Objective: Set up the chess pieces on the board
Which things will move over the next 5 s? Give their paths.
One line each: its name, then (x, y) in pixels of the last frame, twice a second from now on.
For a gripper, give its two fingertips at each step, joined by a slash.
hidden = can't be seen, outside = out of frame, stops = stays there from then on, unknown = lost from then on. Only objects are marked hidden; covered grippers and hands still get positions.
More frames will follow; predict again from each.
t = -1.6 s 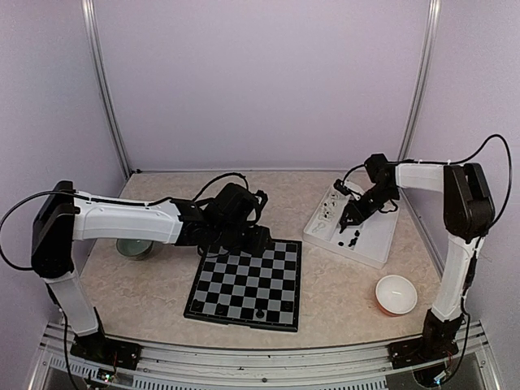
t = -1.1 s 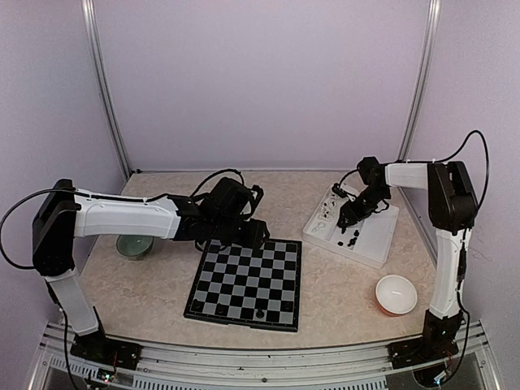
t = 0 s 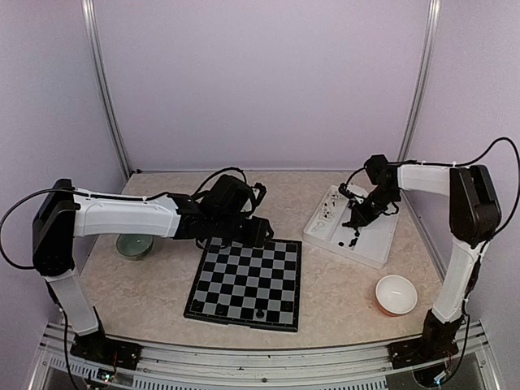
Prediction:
black chess piece: (347, 224) (339, 207) (331, 190) (327, 183) (324, 183) (324, 183) (324, 183) (303, 192) (265, 209) (220, 272) (222, 273)
robot's left gripper: (257, 232)/(272, 235) (292, 212)/(305, 213) (314, 214)/(328, 219) (322, 184)/(335, 186) (316, 201)/(330, 205) (324, 188)/(335, 191) (326, 191)/(332, 192) (319, 192)/(320, 193) (263, 213)/(264, 214) (219, 277)/(221, 276) (221, 273)/(222, 272)
robot's right gripper: (352, 225)/(354, 223) (344, 211)/(346, 209) (330, 188)/(331, 188) (324, 185)/(324, 186) (324, 183)/(324, 185) (325, 182)/(325, 184) (325, 183)/(325, 185) (328, 178)/(325, 186) (342, 172)/(347, 169) (341, 181)/(346, 178) (343, 182)/(346, 179)

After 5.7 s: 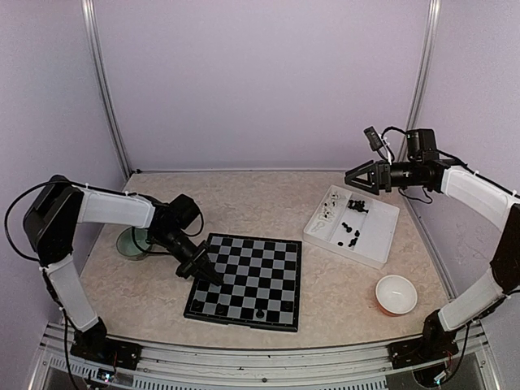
black chess piece: (219, 281) (220, 281) (220, 281) (220, 281) (220, 282) (218, 283) (214, 289) (209, 301) (208, 305) stops
robot's left gripper: (219, 283)/(221, 282) (217, 266)/(226, 259) (220, 255)/(232, 257) (204, 264)/(218, 267) (212, 273)/(223, 275) (216, 280)/(220, 280) (214, 286)/(216, 286) (209, 298)/(211, 299) (209, 303)/(210, 303) (205, 302)/(212, 305) (223, 234)/(237, 237)
robot's right gripper: (346, 180)/(347, 176) (347, 178)/(348, 173) (351, 177)/(364, 166) (351, 194)/(364, 183) (350, 199)/(362, 188) (349, 200)/(362, 191) (349, 200)/(361, 191) (349, 202)/(360, 192) (349, 202)/(360, 193) (349, 202)/(360, 193) (360, 179)/(373, 169)

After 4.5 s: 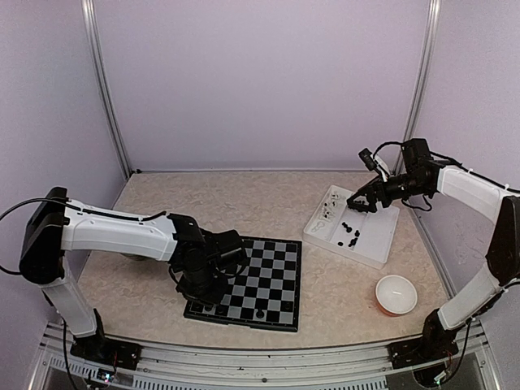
tall black chess piece: (347, 227) (347, 227) (347, 228) (348, 228) (342, 224) (331, 219) (320, 213) (306, 214) (279, 235) (250, 272) hidden
robot's left gripper: (205, 302)/(212, 305) (223, 234)/(237, 237) (256, 184)/(271, 186) (259, 198)/(273, 201) (259, 198)/(273, 200) (277, 191)/(290, 191) (303, 202)/(312, 198) (310, 205)/(313, 203) (287, 204)/(289, 204) (248, 264)/(251, 265) (242, 287)/(245, 289)
robot's right gripper: (349, 202)/(360, 193) (360, 179)/(373, 169) (353, 222)/(361, 216) (346, 232)/(352, 227) (348, 231)/(351, 229) (344, 200)/(346, 197) (314, 215)/(314, 212) (313, 216)/(313, 212) (327, 221)/(329, 207) (349, 236)/(354, 222) (351, 233)/(357, 218)

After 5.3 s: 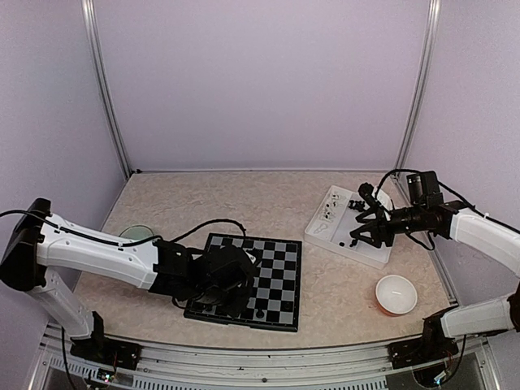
robot's left gripper: (243, 297)/(246, 299) (245, 302)/(249, 304) (245, 304)/(251, 308) (240, 304)/(249, 309) (229, 291)/(241, 299) (228, 299)/(238, 306) (238, 302)/(242, 304) (245, 264)/(248, 266) (254, 246)/(256, 248) (269, 250)/(272, 253) (275, 252)/(278, 255)
robot's right gripper: (352, 234)/(358, 219) (352, 234)/(357, 219) (351, 235)/(356, 220) (351, 236)/(356, 221) (350, 236)/(355, 222) (350, 237)/(355, 222) (350, 238)/(355, 223) (344, 221)/(348, 208) (300, 227)/(301, 217) (278, 243)/(278, 238) (273, 249)/(272, 246)

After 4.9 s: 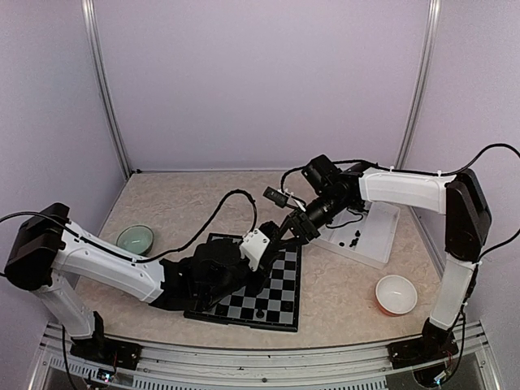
tall black chess piece: hidden hidden hidden (243, 281) (246, 299) (246, 307) stops
robot's left gripper: (275, 252)/(278, 255) (272, 250)/(275, 253) (267, 250)/(278, 261) (171, 166)/(191, 169) (160, 180)/(178, 183) (161, 180)/(178, 183) (161, 180)/(178, 183) (161, 180)/(179, 183) (161, 180)/(179, 183) (180, 189)/(197, 193) (223, 203)/(238, 209)
robot's right gripper: (273, 249)/(272, 246) (272, 249)/(272, 247) (272, 243)/(272, 242) (253, 267)/(252, 265) (246, 302)/(246, 299) (245, 309)/(244, 306) (246, 313)/(244, 307) (245, 312)/(244, 305) (245, 312)/(244, 304) (272, 249)/(272, 240) (350, 205)/(354, 201)

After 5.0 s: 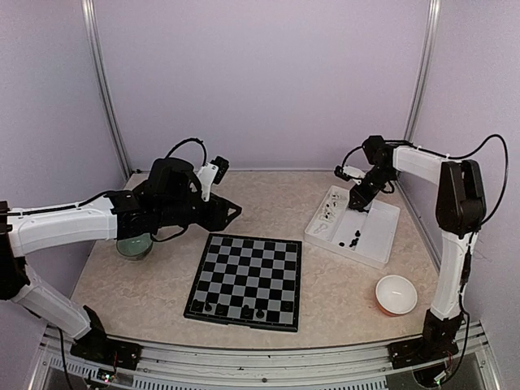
slender black chess piece: (353, 205) (353, 205) (353, 205) (352, 205) (352, 205) (335, 206) (323, 213) (312, 220) (302, 225) (289, 230) (283, 233)
robot's left gripper: (225, 203)/(240, 210) (229, 206)/(243, 213) (229, 207)/(244, 215) (229, 208)/(244, 215) (244, 200)/(258, 204) (289, 211)/(301, 210) (302, 221)/(313, 218) (303, 219)/(311, 215) (305, 217)/(307, 216) (281, 223)/(283, 222) (279, 231)/(281, 230)
robot's right gripper: (350, 206)/(355, 201) (353, 205)/(358, 199) (359, 210)/(364, 205) (357, 215)/(360, 213) (359, 217)/(361, 215) (341, 213)/(343, 211) (319, 222)/(320, 219) (315, 227)/(316, 223) (315, 230)/(315, 227) (297, 236)/(297, 233) (295, 244)/(294, 240)

